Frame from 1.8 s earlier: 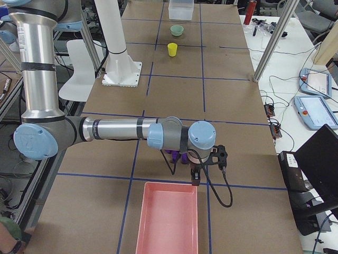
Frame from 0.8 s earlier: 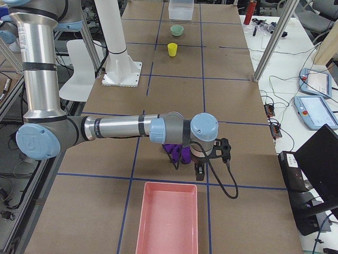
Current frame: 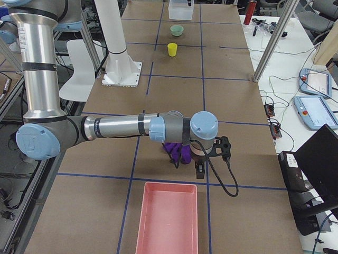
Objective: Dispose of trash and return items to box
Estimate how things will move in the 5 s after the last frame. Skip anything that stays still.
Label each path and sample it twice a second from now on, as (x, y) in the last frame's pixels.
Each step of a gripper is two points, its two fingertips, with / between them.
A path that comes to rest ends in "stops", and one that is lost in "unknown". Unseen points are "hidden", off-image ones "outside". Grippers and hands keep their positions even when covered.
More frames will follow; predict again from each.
yellow cup: (172, 50) (172, 50) (172, 50) (172, 50) (172, 50) (172, 50) (172, 50) (178, 41) (187, 28) hidden hidden
robot's left gripper: (191, 4)/(191, 7) (179, 25)/(179, 29) (175, 37)/(175, 42) (175, 39)/(176, 45) (174, 41)/(174, 47) (172, 44)/(172, 50) (171, 46)/(171, 50) (173, 47)/(173, 47) (185, 31)/(185, 31) (196, 9)/(196, 9) outside
robot's right gripper: (198, 155)/(199, 175) (198, 155)/(200, 175) (198, 155)/(200, 175) (198, 155)/(200, 175) (198, 154)/(200, 174) (198, 154)/(200, 174) (199, 153)/(200, 173) (199, 152)/(200, 171) (198, 148)/(199, 168) (193, 137)/(192, 154) (187, 131)/(187, 146)

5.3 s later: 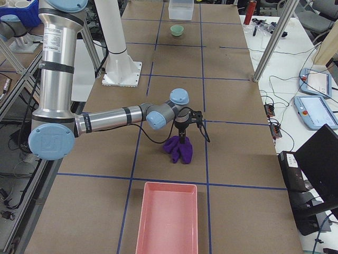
purple cloth: (178, 149) (178, 149) (179, 149) (185, 146) (191, 143) (196, 137) (198, 134) (198, 135) (198, 137) (193, 152) (180, 170)
yellow cup: hidden hidden hidden hidden (186, 1) (183, 2) (182, 3) (181, 7) (181, 10) stops
robot's left gripper: outside outside outside outside outside (184, 2)/(184, 2) (182, 4)/(182, 4) (182, 6)/(181, 6) (185, 3)/(183, 7) outside/(190, 3) (193, 2)/(192, 7)
robot's right gripper: (183, 131)/(183, 144) (180, 135)/(180, 147) (180, 141)/(180, 145) (186, 138)/(186, 139) (193, 132)/(193, 133) (197, 127)/(196, 128) (198, 121)/(198, 122) (200, 120)/(200, 121) (198, 124)/(198, 125) (191, 145)/(191, 146) (178, 165)/(178, 166)

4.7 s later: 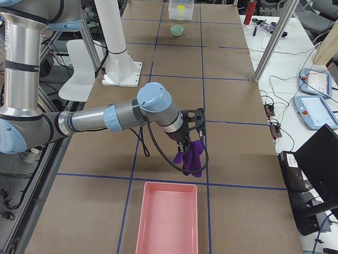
purple cloth: (191, 158) (175, 175) (160, 192) (155, 207) (160, 219) (164, 231) stops
pale green bowl: (177, 30) (177, 30) (177, 30) (177, 30) (177, 30) (177, 30) (177, 30) (177, 29) (180, 20) (184, 12) (184, 6)
robot's left gripper: outside/(192, 2) (192, 7)/(190, 11) (185, 18)/(183, 22) (183, 20)/(182, 23) (183, 21)/(181, 25) (180, 25)/(179, 28) (178, 28)/(177, 31) (178, 30)/(177, 31) (176, 27)/(176, 27) (181, 17)/(181, 17) outside
robot's right gripper: (187, 152)/(187, 153) (174, 170)/(174, 171) (161, 185)/(161, 186) (155, 204)/(155, 205) (168, 222)/(168, 223) (168, 219)/(169, 228) (173, 204)/(177, 228) (175, 189)/(179, 213) (177, 165)/(180, 187) (182, 146)/(183, 167) (183, 135)/(183, 154)

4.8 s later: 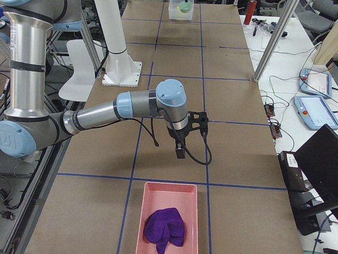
pale green bowl: (185, 7) (183, 4) (180, 1) (180, 1) (180, 3) stops
robot's left gripper: (186, 6)/(186, 6) outside outside outside outside outside outside outside outside stops
robot's right gripper: (183, 138)/(183, 157) (183, 134)/(183, 153) (184, 133)/(185, 151) (184, 131)/(185, 150) (184, 132)/(185, 150) (181, 135)/(181, 153) (178, 137)/(179, 156) (177, 139)/(177, 158) (173, 143)/(172, 162) (171, 146)/(170, 165) (173, 152)/(172, 171)

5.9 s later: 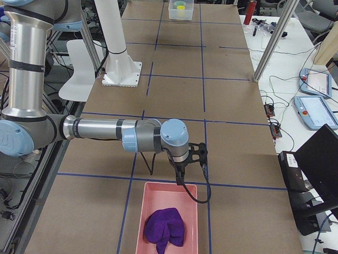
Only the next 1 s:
robot's right gripper: (181, 162)/(181, 181) (190, 163)/(190, 183) (191, 162)/(192, 182)

